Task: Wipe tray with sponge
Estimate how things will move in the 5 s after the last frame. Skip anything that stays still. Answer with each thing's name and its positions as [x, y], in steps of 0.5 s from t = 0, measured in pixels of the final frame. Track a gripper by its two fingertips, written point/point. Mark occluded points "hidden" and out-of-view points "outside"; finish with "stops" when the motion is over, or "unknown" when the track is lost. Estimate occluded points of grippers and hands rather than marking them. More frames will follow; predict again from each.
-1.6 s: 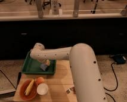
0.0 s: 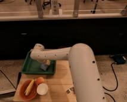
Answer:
blue sponge: [45, 67] [45, 64] [43, 63] [40, 66] [46, 66] [46, 64] [44, 65] [43, 67] [49, 65] stops
robot's right gripper: [45, 64]/[44, 64] [47, 61]/[46, 61] [44, 60]/[43, 60] [40, 64]/[39, 64] [47, 65]/[46, 65] [48, 61]/[47, 61] [42, 63]/[41, 63] [44, 65]/[43, 65] [49, 63]/[48, 63] stops

